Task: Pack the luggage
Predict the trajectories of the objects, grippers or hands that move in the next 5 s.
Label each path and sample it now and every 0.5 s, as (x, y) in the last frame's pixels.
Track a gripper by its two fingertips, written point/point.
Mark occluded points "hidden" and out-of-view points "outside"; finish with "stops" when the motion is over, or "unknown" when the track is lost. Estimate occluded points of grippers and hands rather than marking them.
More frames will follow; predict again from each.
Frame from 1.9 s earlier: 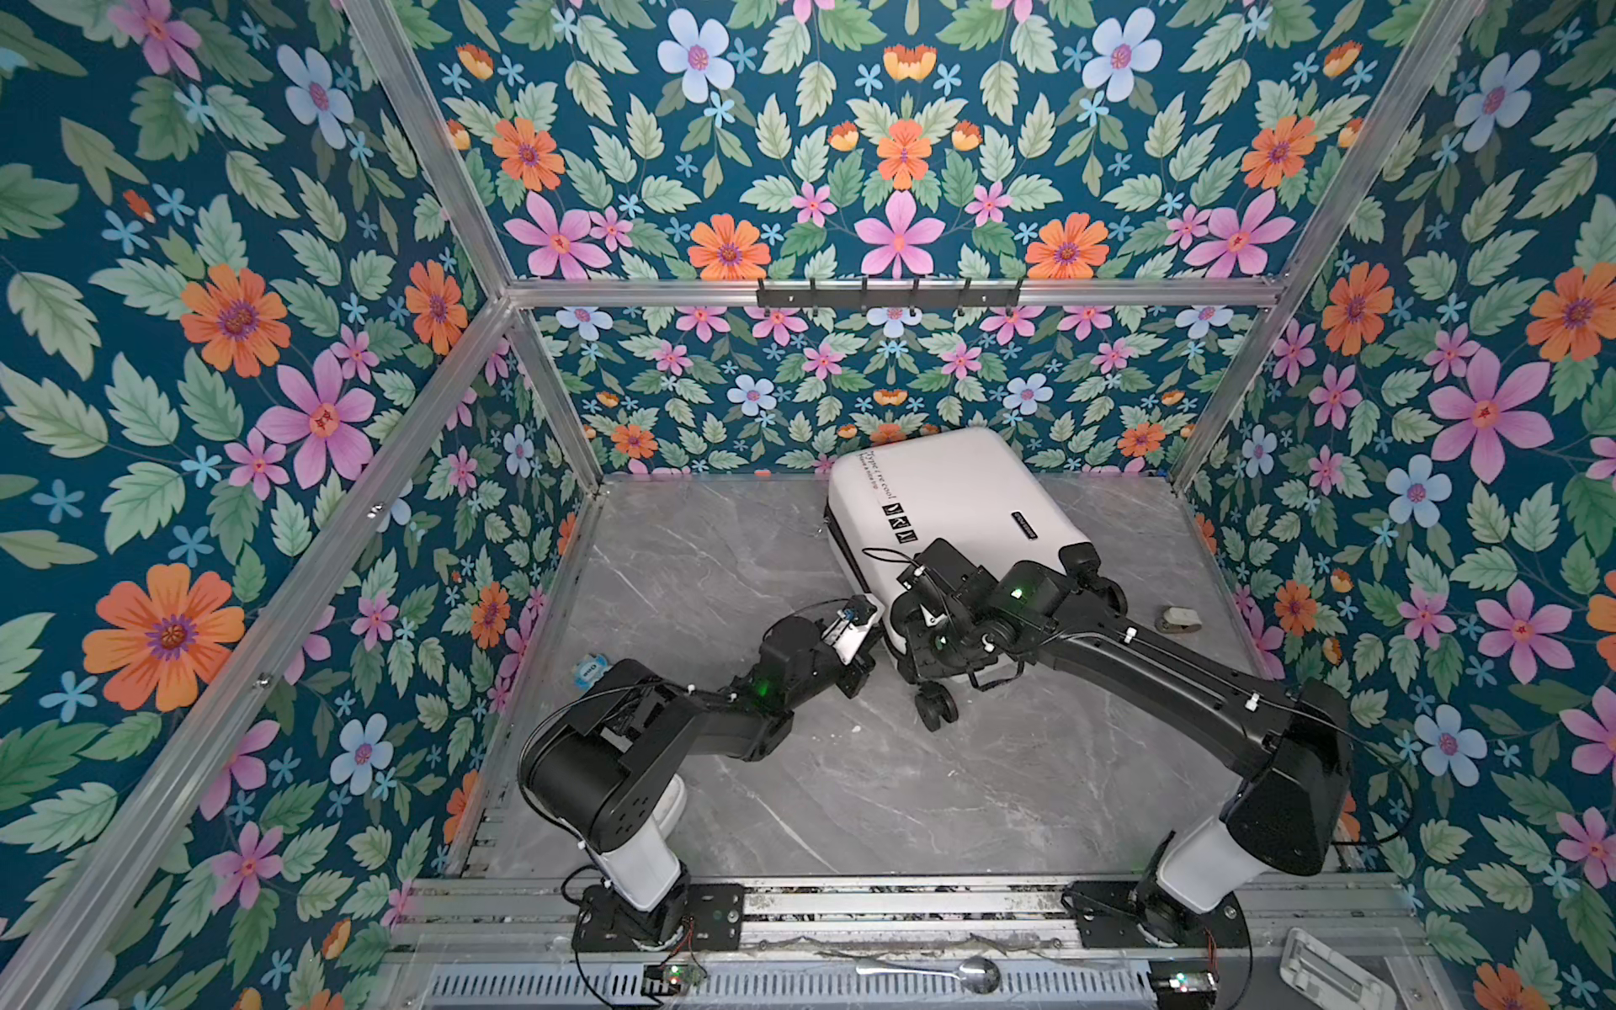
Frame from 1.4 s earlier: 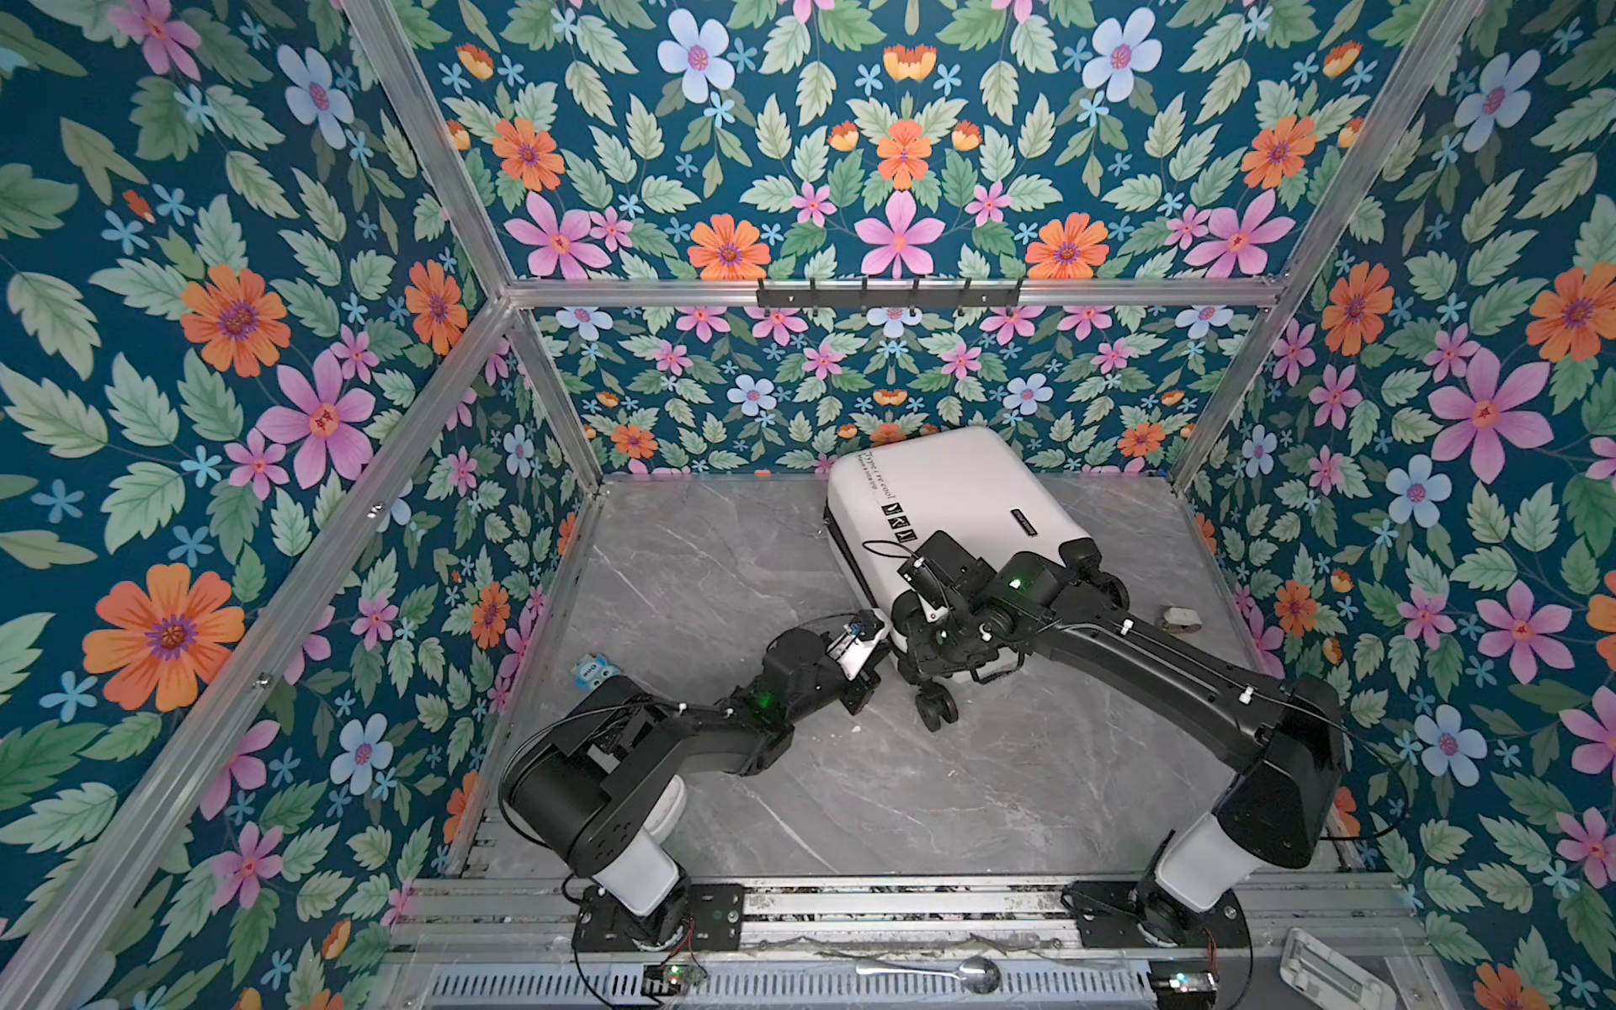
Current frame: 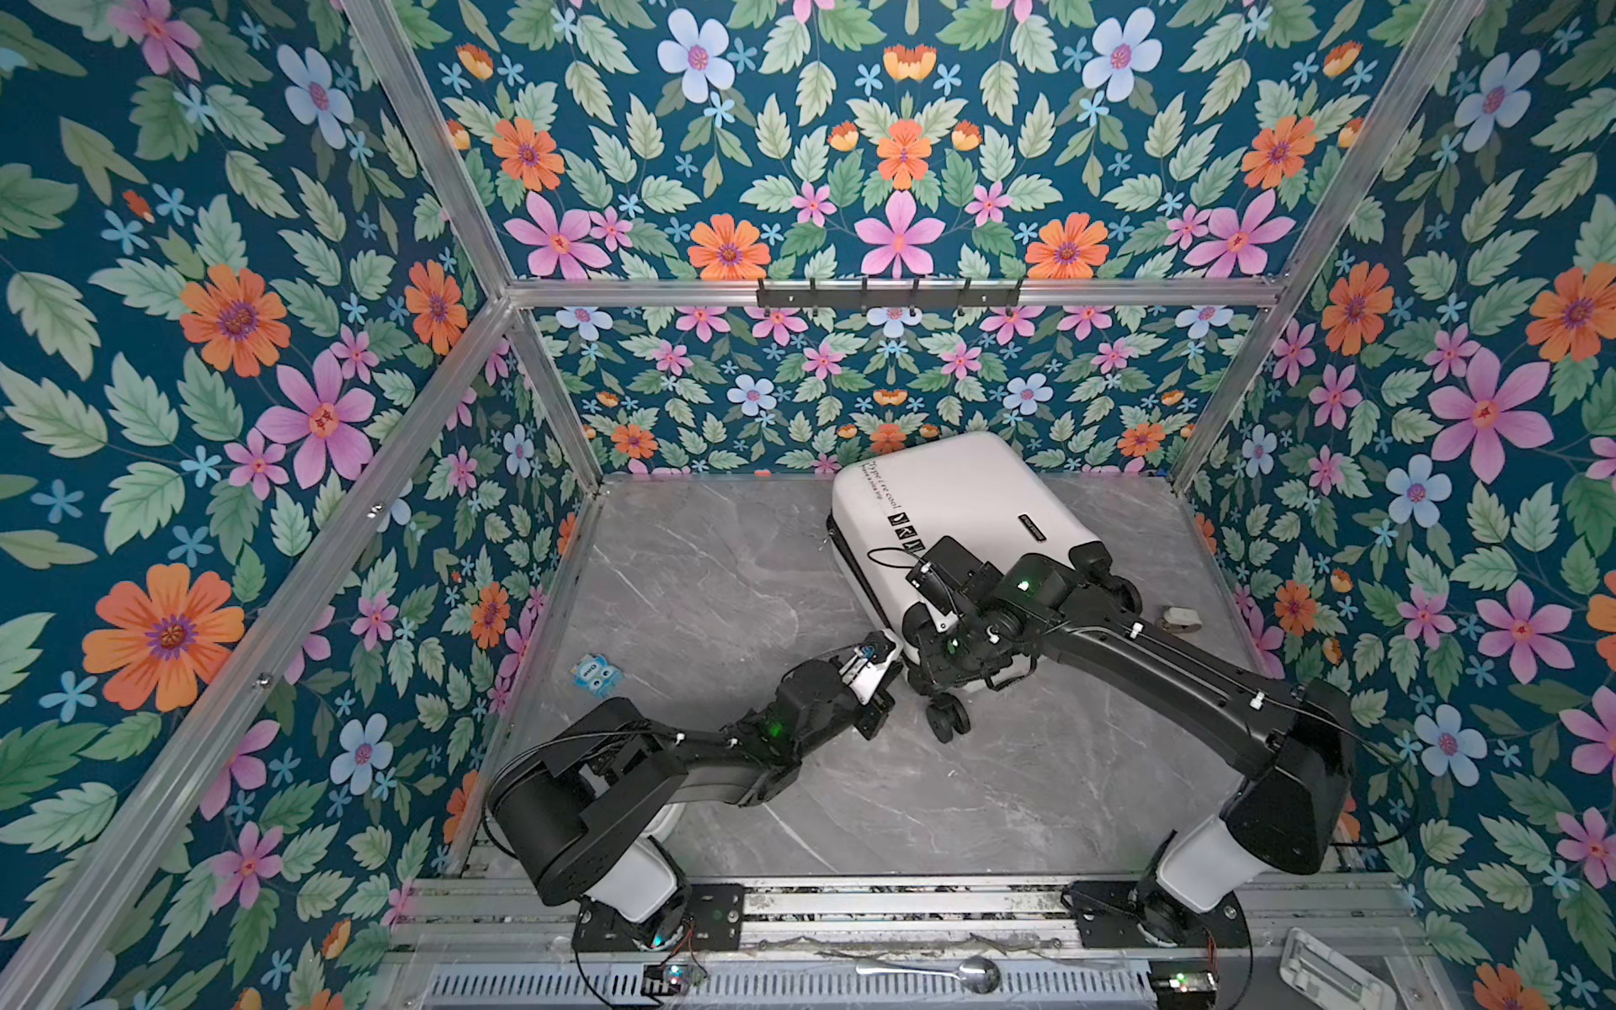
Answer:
robot's left gripper: (905, 671)/(905, 671) (907, 673)/(907, 673) (910, 674)/(910, 675) (893, 673)/(914, 693) (878, 653)/(899, 669) (868, 622)/(907, 648) (897, 662)/(920, 683) (905, 654)/(921, 668) (910, 654)/(919, 660) (912, 657)/(912, 657) (923, 672)/(923, 672)

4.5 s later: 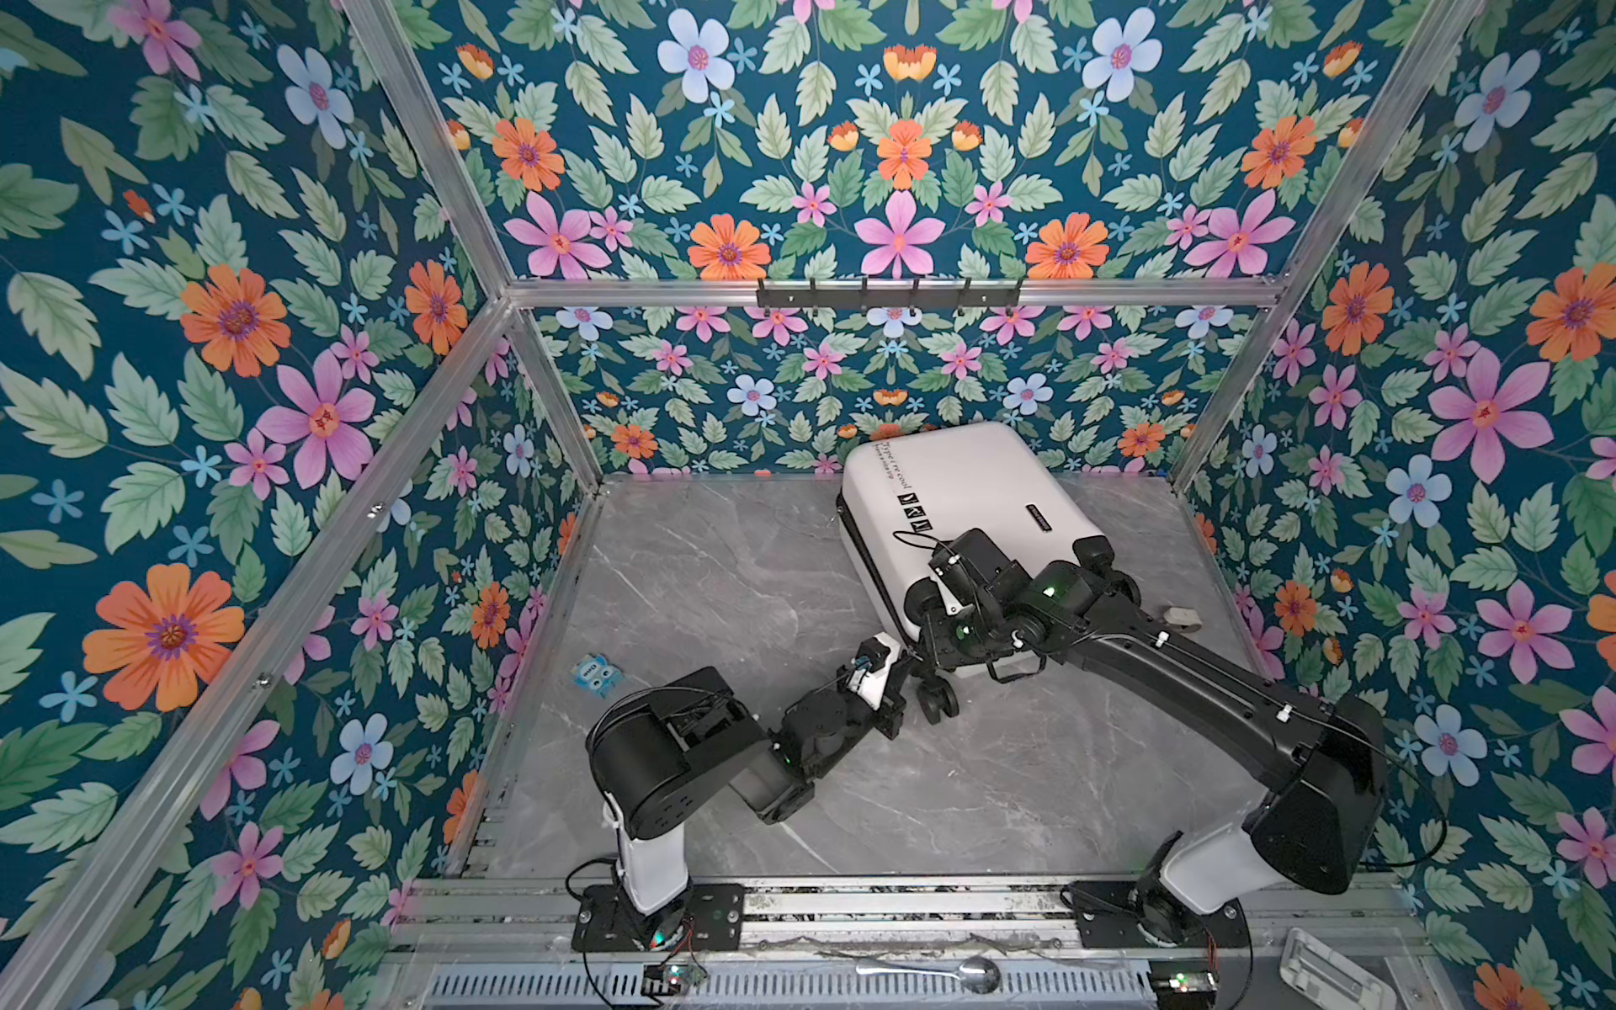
white wheeled suitcase: (975, 548) (972, 548) (974, 548) (975, 549) (975, 550) (975, 550) (975, 550) (955, 547) (932, 543) stops
robot's left gripper: (912, 657)/(912, 657) (923, 672)/(923, 672) (932, 676)/(932, 676) (880, 669)/(913, 692) (873, 633)/(914, 650) (852, 621)/(905, 628) (813, 593)/(847, 576) (816, 571)/(841, 551) (787, 566)/(812, 548) (766, 643)/(796, 630) (800, 655)/(830, 661)
robot's right gripper: (922, 648)/(945, 644) (919, 655)/(942, 649) (917, 657)/(940, 652) (913, 645)/(963, 635) (958, 649)/(1021, 640) (1115, 584)/(1172, 618) (1113, 517)/(1142, 558) (1060, 526)/(1086, 559) (1019, 557)/(1050, 586) (1043, 594)/(1088, 621) (1025, 635)/(1079, 653)

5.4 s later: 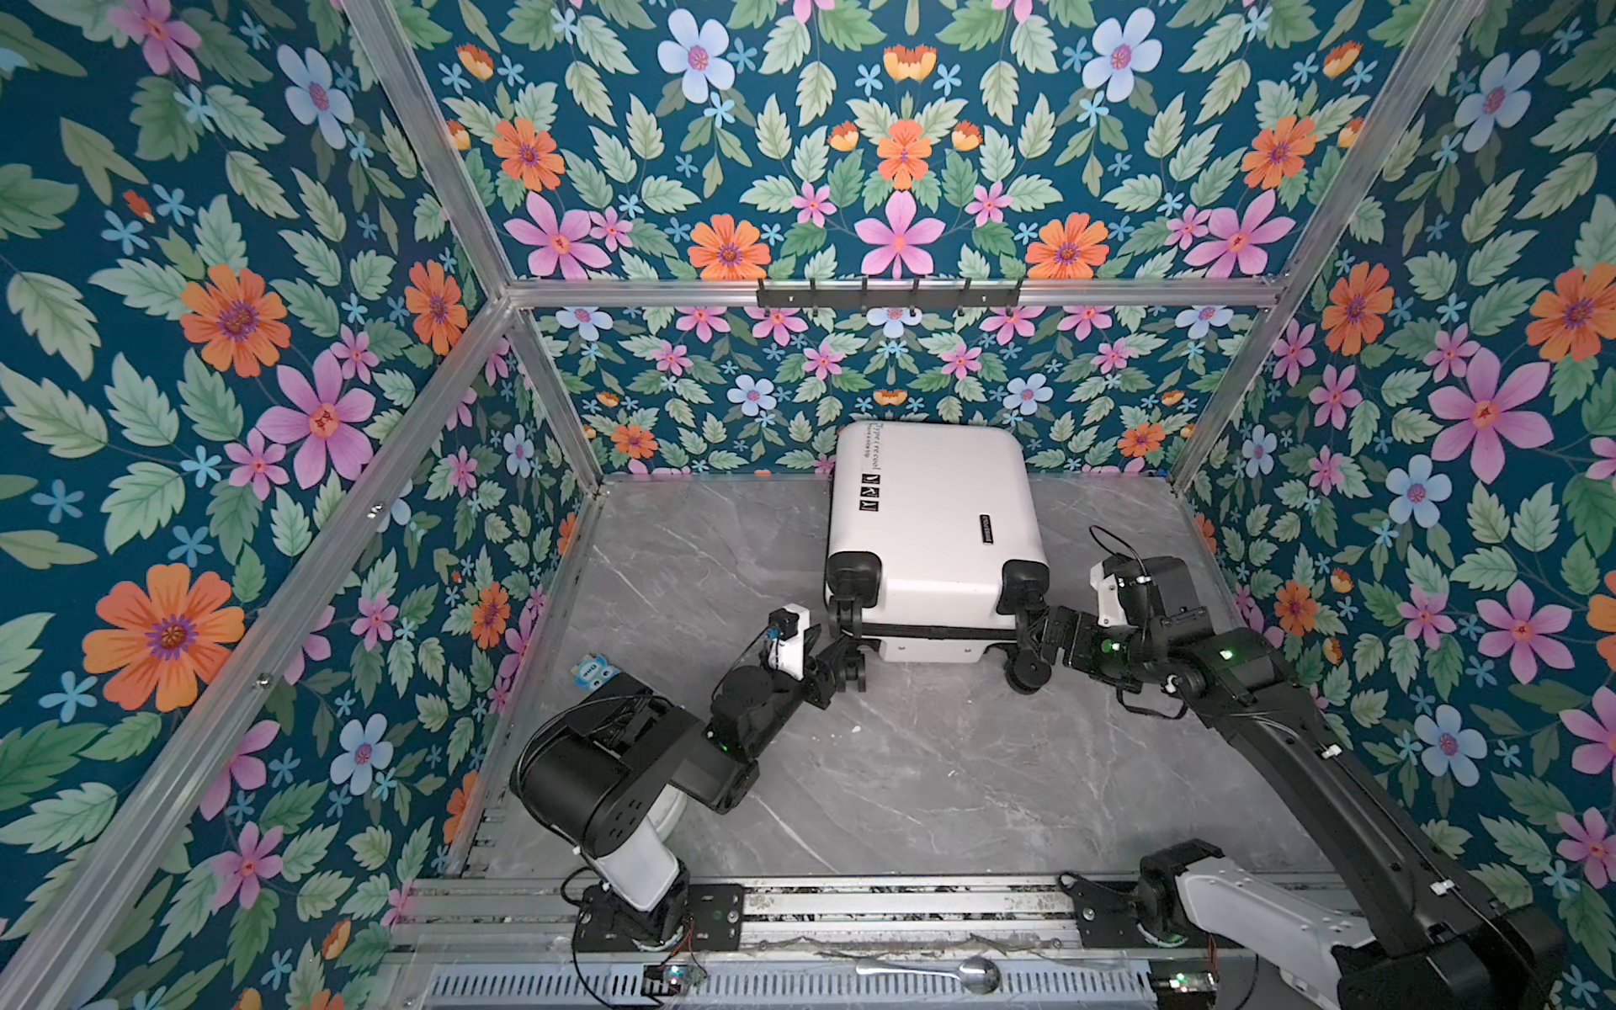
robot's left gripper: (821, 626)/(846, 636) (835, 625)/(848, 631) (840, 627)/(846, 629) (841, 632)/(841, 632) (843, 636)/(843, 636) (862, 642)/(862, 642) (904, 648)/(904, 649) (952, 659)/(952, 659) (945, 647)/(977, 679) (814, 593)/(882, 619) (781, 619)/(846, 633)
robot's right gripper: (1027, 636)/(1081, 655) (1026, 635)/(1081, 654) (1022, 633)/(1077, 652) (1004, 623)/(1060, 640) (1018, 625)/(1033, 629) (1013, 621)/(1033, 626) (1007, 629)/(1027, 633) (1002, 635)/(1022, 639) (988, 635)/(1019, 641) (976, 636)/(1030, 641) (918, 666)/(973, 666)

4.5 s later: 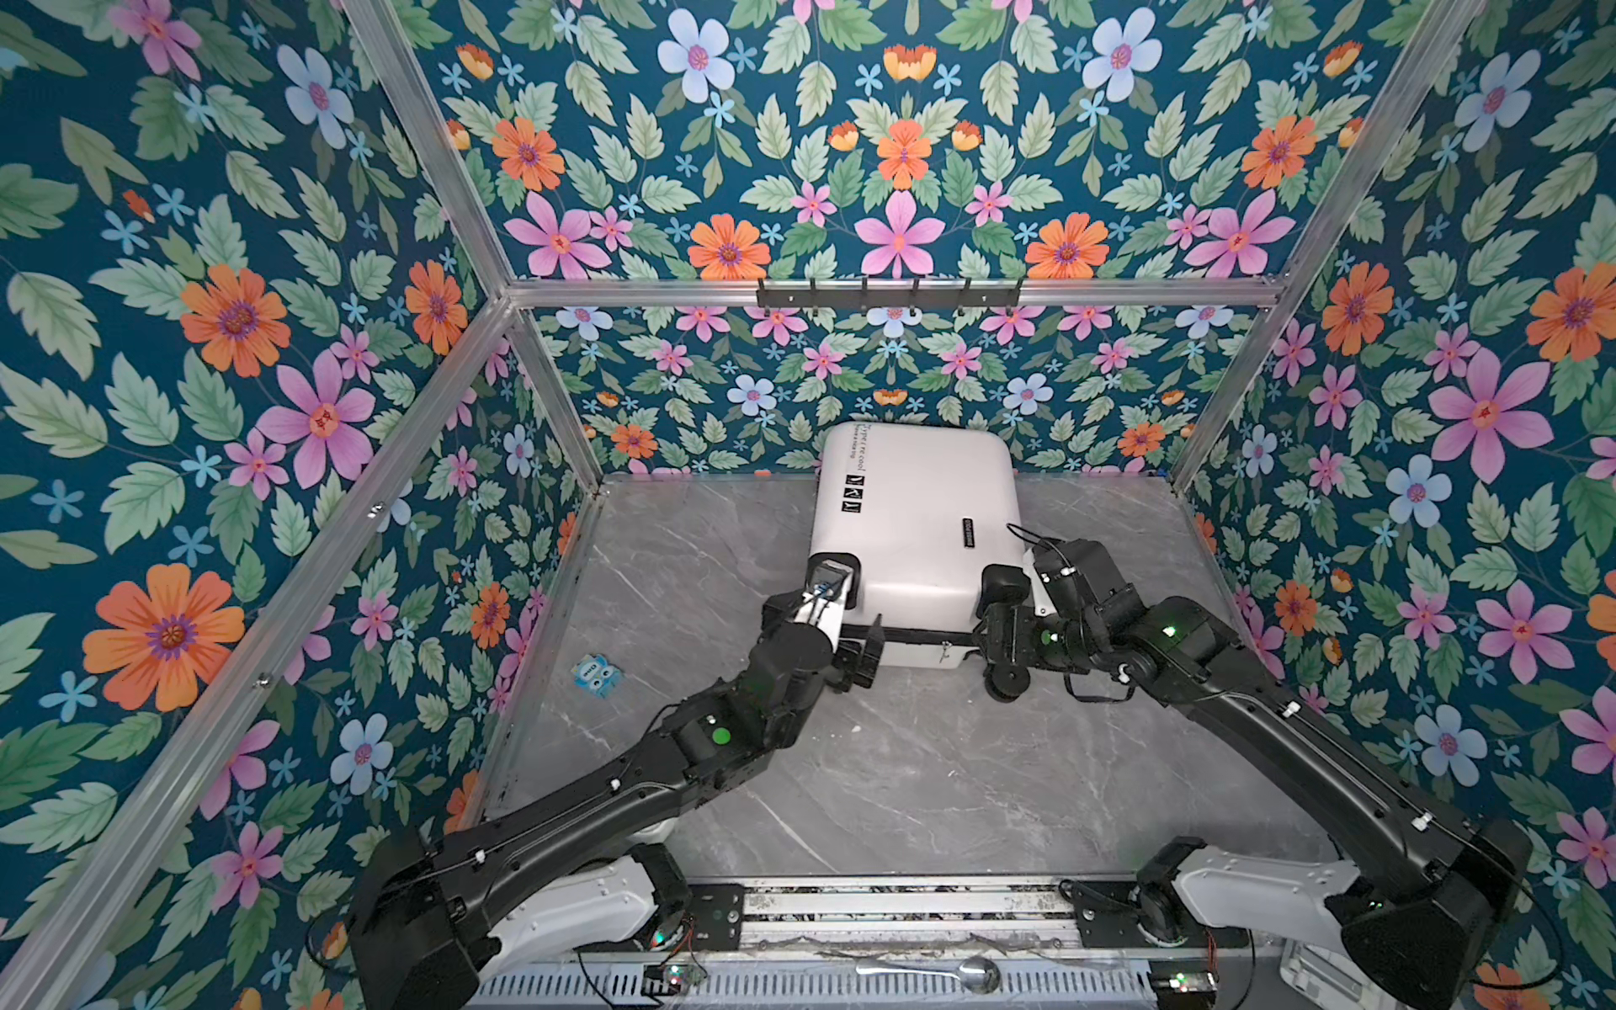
white wheeled suitcase: (914, 545) (915, 547) (917, 548) (917, 548) (906, 549) (902, 551) (927, 554) (924, 554) (901, 550) (872, 545) (868, 543)
robot's left gripper: (815, 593)/(882, 619) (781, 619)/(845, 633) (803, 609)/(859, 619) (820, 609)/(846, 613) (815, 618)/(841, 620) (816, 629)/(842, 629) (829, 620)/(854, 619) (829, 619)/(853, 618) (816, 627)/(841, 625) (800, 630)/(825, 626) (800, 629)/(824, 625)
robot's right gripper: (976, 635)/(1031, 641) (918, 666)/(973, 666) (906, 647)/(948, 652) (901, 642)/(944, 647) (903, 644)/(951, 649) (900, 648)/(949, 647) (944, 693)/(988, 685) (927, 687)/(958, 679) (930, 655)/(955, 651) (921, 642)/(929, 640) (905, 643)/(914, 640)

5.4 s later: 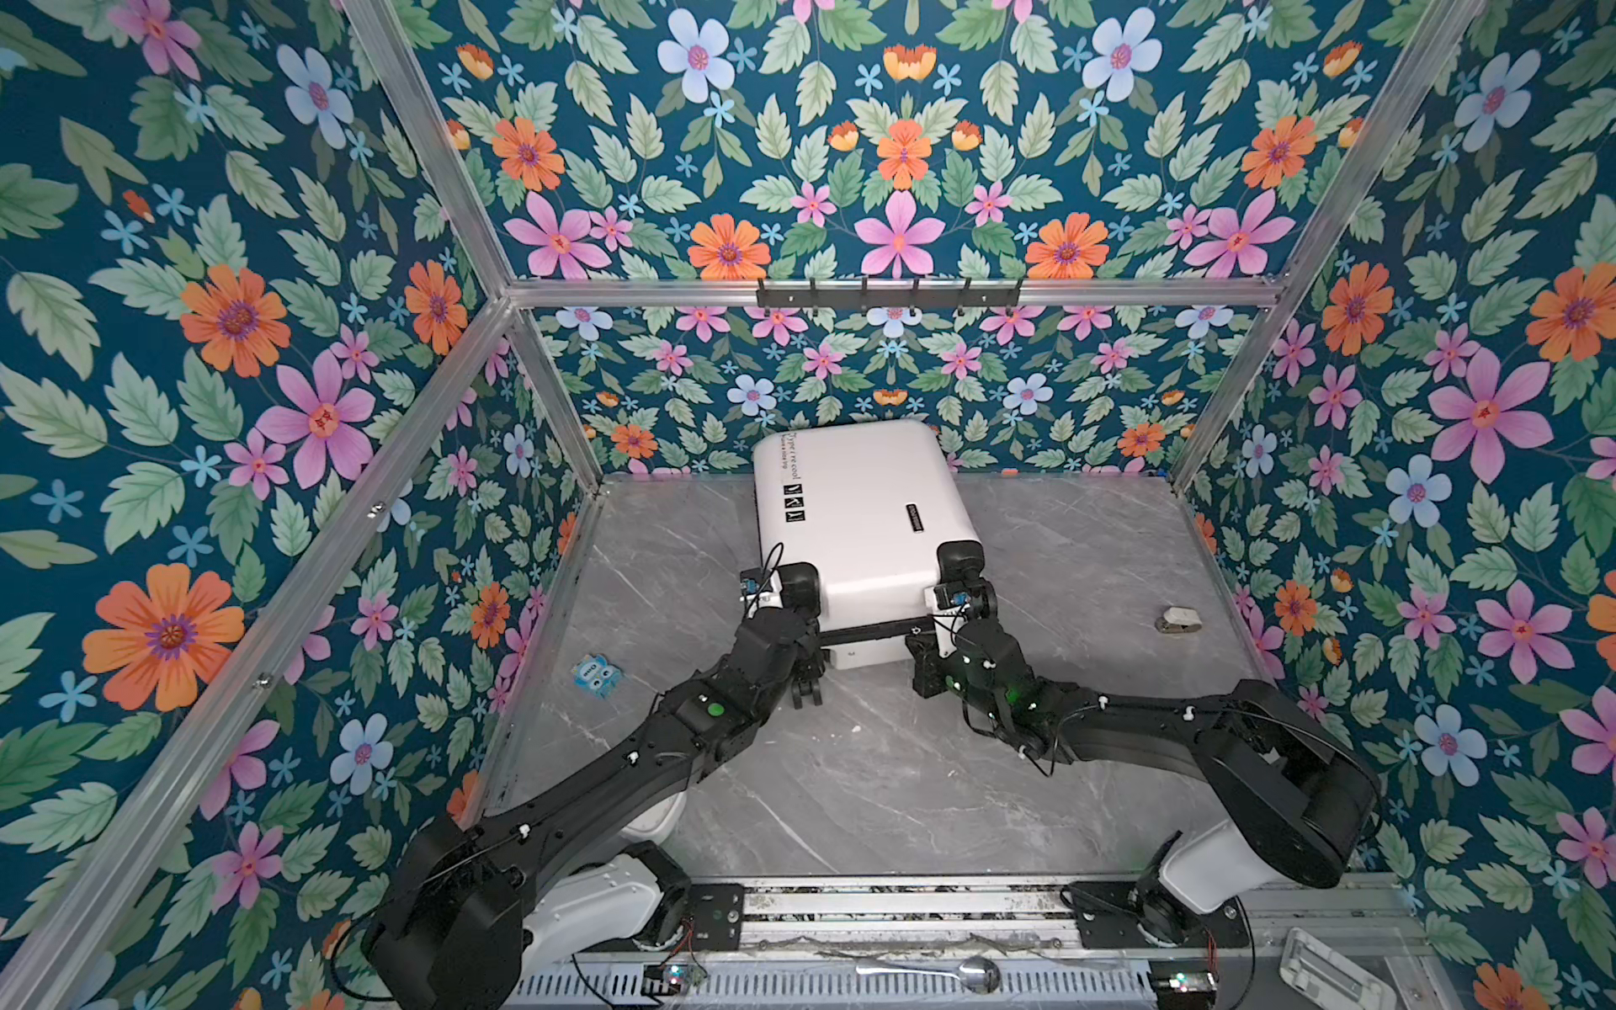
white wheeled suitcase: (864, 543) (884, 550) (900, 552) (898, 550) (891, 550) (884, 550) stops
robot's left gripper: (798, 630)/(823, 626) (805, 634)/(830, 630) (822, 636)/(847, 633) (819, 633)/(843, 629) (812, 634)/(836, 630) (801, 635)/(826, 632) (797, 635)/(822, 632) (779, 616)/(816, 612) (743, 593)/(788, 586) (734, 558)/(766, 545) (753, 536)/(780, 524)
robot's right gripper: (909, 638)/(910, 638) (935, 650)/(935, 650) (967, 658)/(967, 658) (989, 642)/(989, 642) (997, 636)/(997, 636) (1014, 615)/(1015, 615) (1011, 593)/(1011, 593) (1002, 596)/(1031, 599) (1016, 636)/(1048, 652) (988, 661)/(1007, 676) (948, 698)/(971, 710)

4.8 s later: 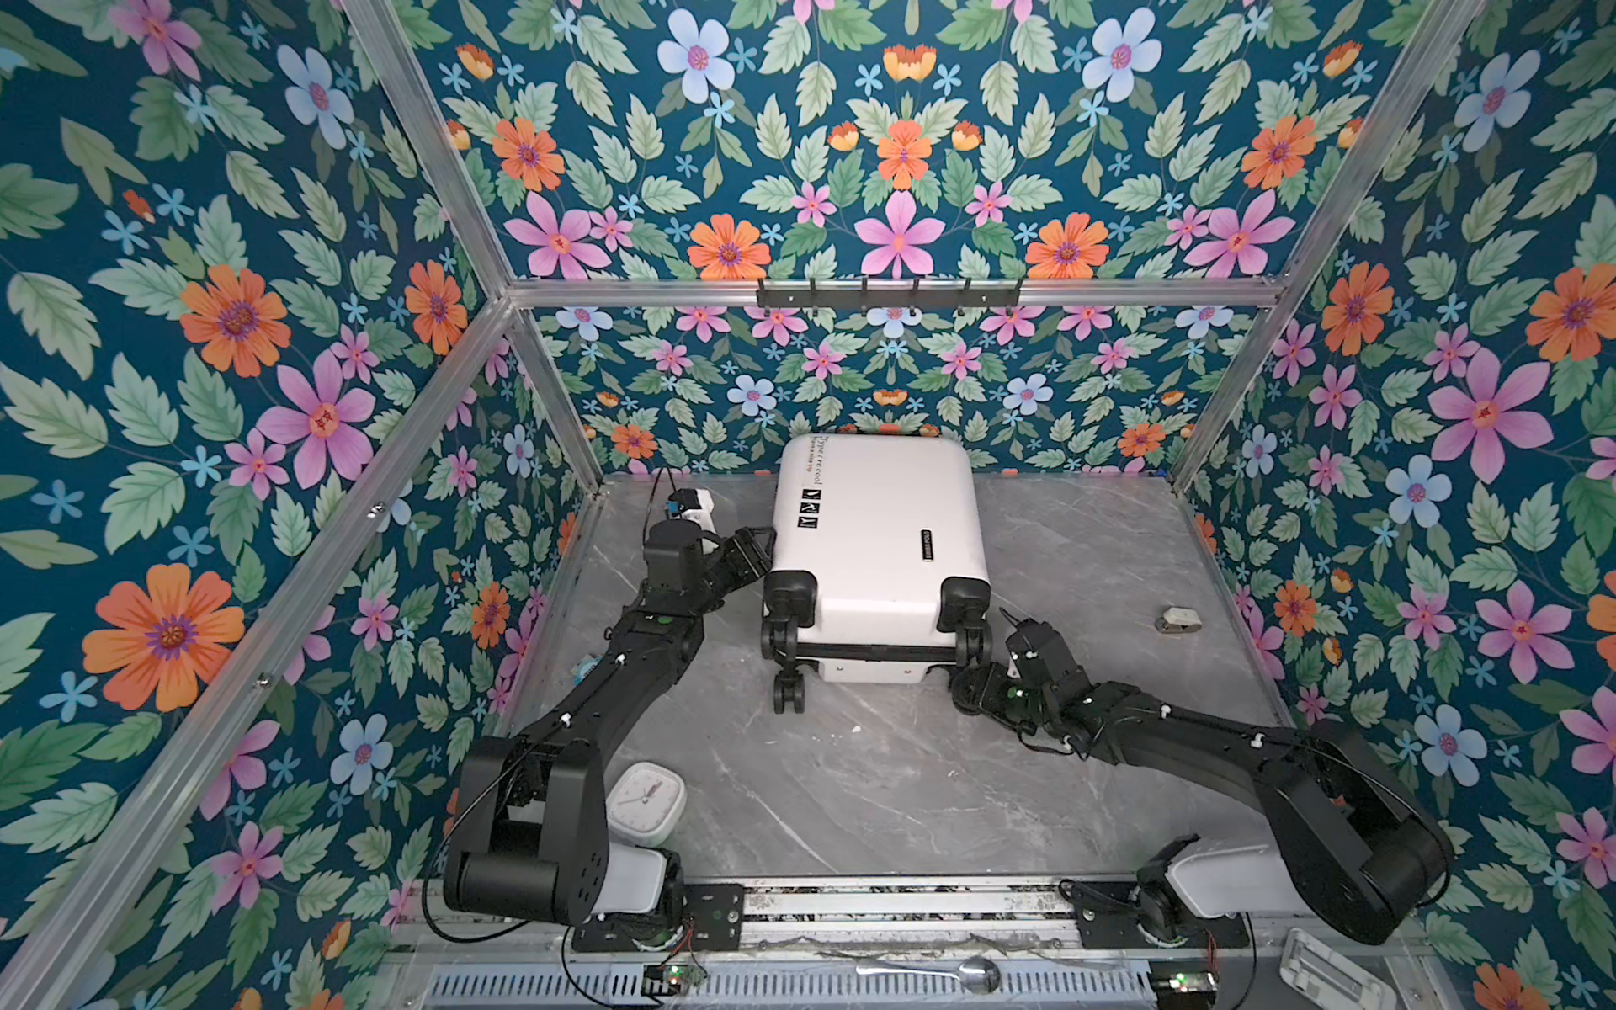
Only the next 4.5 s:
white wheeled suitcase: (874, 558) (874, 558) (874, 558) (874, 558) (873, 557) (870, 553) (863, 554) (836, 572) (816, 578) (816, 578)
robot's left gripper: (750, 544)/(776, 531) (784, 544)/(818, 539) (903, 653)/(945, 658) (954, 659)/(1003, 665) (951, 652)/(993, 657) (964, 648)/(989, 650) (952, 654)/(978, 657) (886, 694)/(913, 698) (859, 703)/(886, 707) (860, 703)/(886, 707)
robot's right gripper: (959, 688)/(980, 699) (958, 691)/(999, 710) (1038, 674)/(1085, 701) (1033, 687)/(1084, 710) (1047, 691)/(1100, 712) (1042, 695)/(1092, 715) (1031, 693)/(1069, 701) (958, 717)/(990, 697) (915, 698)/(937, 673) (893, 702)/(906, 680)

